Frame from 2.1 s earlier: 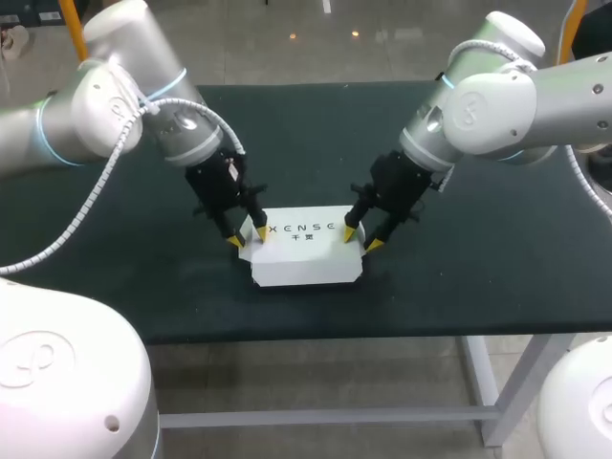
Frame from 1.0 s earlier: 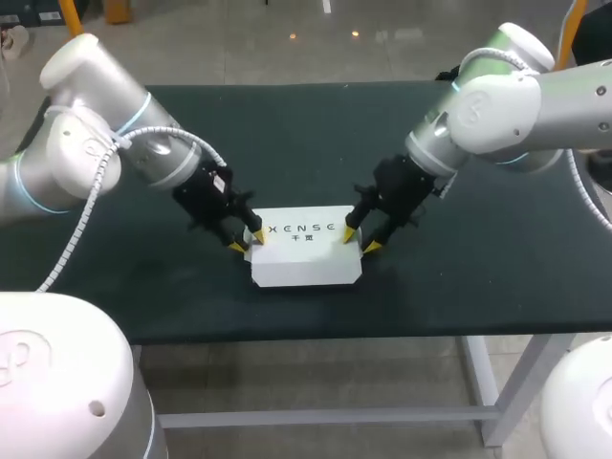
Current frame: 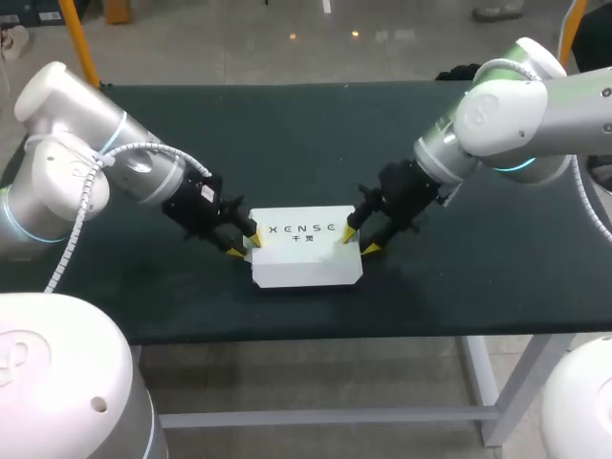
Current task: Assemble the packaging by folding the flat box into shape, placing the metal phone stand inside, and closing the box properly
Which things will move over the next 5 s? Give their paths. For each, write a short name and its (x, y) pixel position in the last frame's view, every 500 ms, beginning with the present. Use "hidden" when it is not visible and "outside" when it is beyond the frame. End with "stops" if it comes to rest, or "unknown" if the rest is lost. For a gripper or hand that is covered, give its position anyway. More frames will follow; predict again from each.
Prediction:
robot's left gripper: (247, 245) (248, 243) (249, 243) (251, 242) (251, 243) (252, 243) (251, 241) (249, 240) (251, 240) (252, 236) (254, 233)
robot's right gripper: (359, 244) (359, 244) (359, 243) (360, 235) (361, 240) (360, 244) (359, 241) (360, 238) (359, 234) (359, 230) (358, 226)

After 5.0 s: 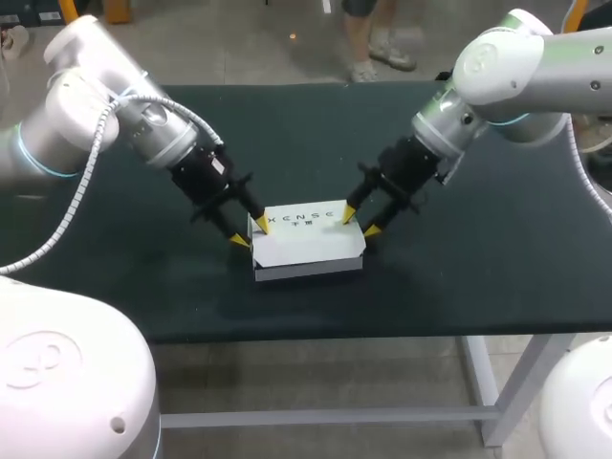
robot's left gripper: (254, 233) (255, 230) (256, 227) (256, 226) (256, 223) (256, 221) (257, 220) stops
robot's right gripper: (358, 226) (358, 223) (358, 220) (358, 218) stops

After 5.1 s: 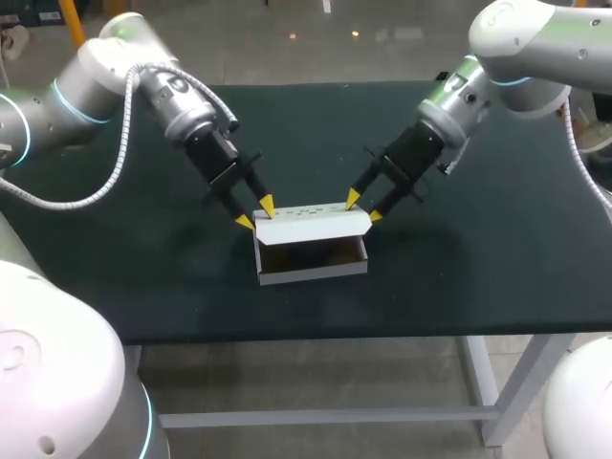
robot's left gripper: (260, 218) (260, 221) (260, 219) (261, 216) (259, 213) (258, 210) (258, 205) (257, 204) (255, 201) (255, 203) (256, 209)
robot's right gripper: (360, 214) (359, 216) (360, 213) (358, 209) (356, 208) (355, 206) (354, 204) (352, 202) (351, 201) (352, 203) (353, 208)

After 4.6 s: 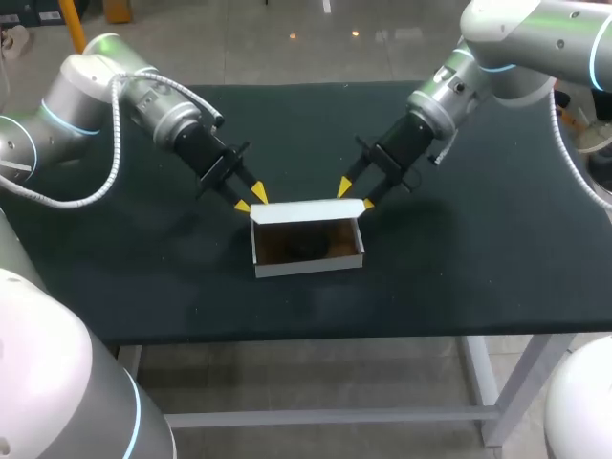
robot's left gripper: (256, 204) (256, 212) (256, 218) (256, 219) (253, 216) (244, 214) (250, 202) (256, 183) (265, 187) (269, 194) (279, 209)
robot's right gripper: (352, 203) (353, 209) (354, 215) stops

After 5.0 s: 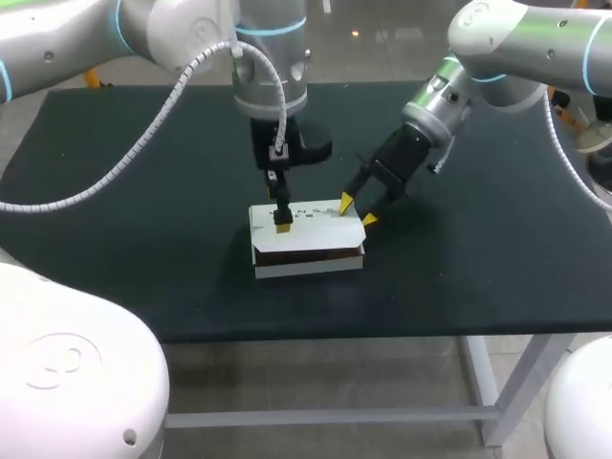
robot's left gripper: (279, 209) (287, 212) (279, 218) (284, 226) (285, 226) (286, 227) (289, 228) (289, 230) (289, 232) (289, 235) (290, 240)

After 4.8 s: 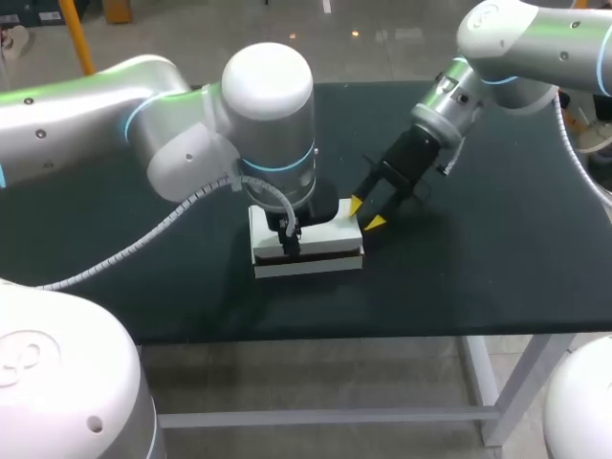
robot's left gripper: (290, 238) (291, 241) (291, 242) (290, 242) (290, 243) (290, 243) (290, 243) (272, 232) (270, 235) (265, 239) (264, 246)
robot's right gripper: (364, 220) (365, 219) (358, 221) (359, 233) (359, 236) (360, 237) (359, 236) (358, 236) (357, 236) stops

